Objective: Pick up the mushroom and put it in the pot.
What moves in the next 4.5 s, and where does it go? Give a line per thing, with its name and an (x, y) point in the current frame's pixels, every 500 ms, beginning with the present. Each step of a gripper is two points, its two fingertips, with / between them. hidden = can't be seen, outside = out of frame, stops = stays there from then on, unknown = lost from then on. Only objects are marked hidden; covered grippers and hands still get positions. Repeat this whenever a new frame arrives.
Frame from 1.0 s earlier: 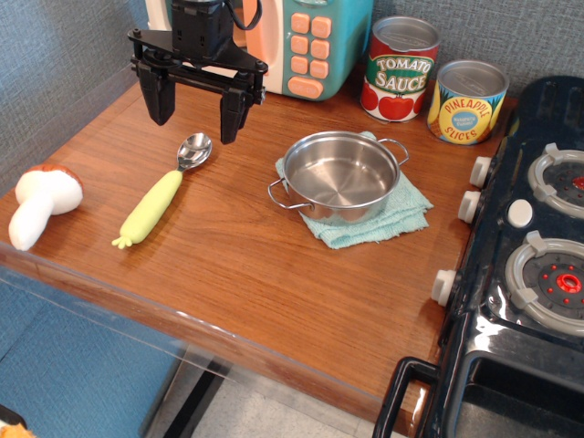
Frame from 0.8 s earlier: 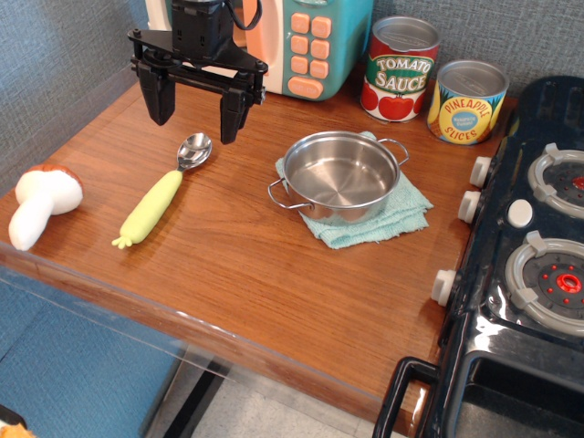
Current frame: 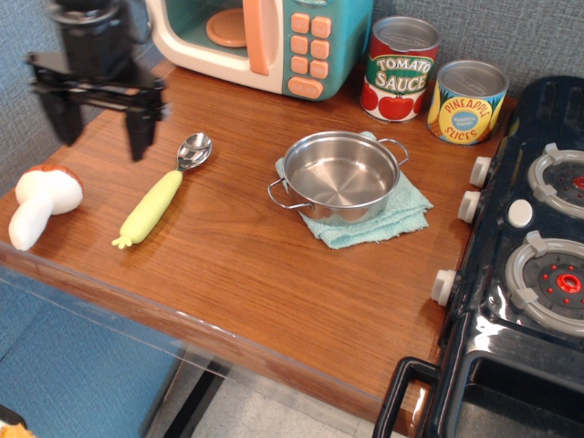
white toy mushroom with brown cap: (46, 201) (46, 202) (47, 204) (40, 199) (39, 179) (132, 118) (275, 125) (317, 149) (332, 164) (332, 165)
black robot gripper: (68, 144)/(138, 160) (15, 186)/(70, 202) (0, 222)/(32, 235) (5, 231)/(27, 239) (4, 211)/(21, 218) (91, 150)/(113, 158) (236, 155)/(255, 162) (278, 174)/(299, 181) (294, 167)/(328, 176) (260, 131)/(323, 148)

